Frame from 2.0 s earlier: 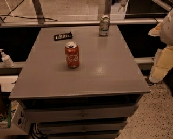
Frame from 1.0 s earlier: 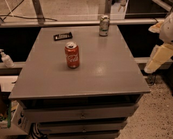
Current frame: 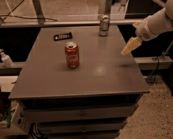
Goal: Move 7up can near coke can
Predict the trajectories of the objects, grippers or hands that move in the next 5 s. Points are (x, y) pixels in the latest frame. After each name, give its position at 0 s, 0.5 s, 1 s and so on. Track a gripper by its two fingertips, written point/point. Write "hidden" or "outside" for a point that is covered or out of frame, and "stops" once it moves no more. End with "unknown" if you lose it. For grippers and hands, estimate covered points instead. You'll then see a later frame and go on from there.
silver and green 7up can: (104, 26) (104, 26) (104, 26) (104, 26) (104, 26) (104, 26) (104, 26) (105, 26) (106, 26) (106, 28) (107, 35)
white gripper with yellow fingers: (123, 53)/(133, 25) (116, 51)/(128, 27) (112, 47)/(123, 27) (108, 42)/(119, 26) (103, 38)/(114, 25) (97, 35)/(108, 24) (91, 32)/(102, 23) (95, 30)/(103, 23) (98, 28)/(105, 23) (101, 29)/(106, 24) (101, 36)/(106, 30)

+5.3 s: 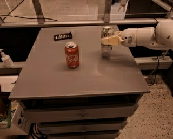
silver and green 7up can: (107, 39) (104, 44) (99, 45) (94, 45) (88, 50) (83, 57) (81, 59) (80, 59) (80, 59) (81, 58) (81, 56)
red coke can: (72, 55) (72, 55) (72, 55) (72, 55) (72, 55) (71, 55) (69, 54) stops
white gripper with yellow fingers: (102, 41)/(106, 34) (98, 47)/(103, 38) (94, 48)/(99, 39) (88, 48)/(93, 40) (82, 54)/(87, 45) (78, 61)/(82, 50) (76, 63)/(80, 52) (75, 64)/(79, 52) (75, 64)/(80, 53) (77, 65)/(80, 52) (80, 66)/(82, 48)

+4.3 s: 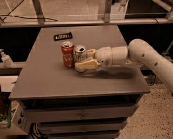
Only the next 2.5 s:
silver and green 7up can: (81, 58) (81, 57) (81, 55) stops
white gripper with yellow fingers: (75, 65)/(80, 53) (79, 66)/(81, 50) (83, 66)/(83, 46) (88, 66)/(88, 43) (93, 65)/(94, 40) (97, 65)/(97, 39)

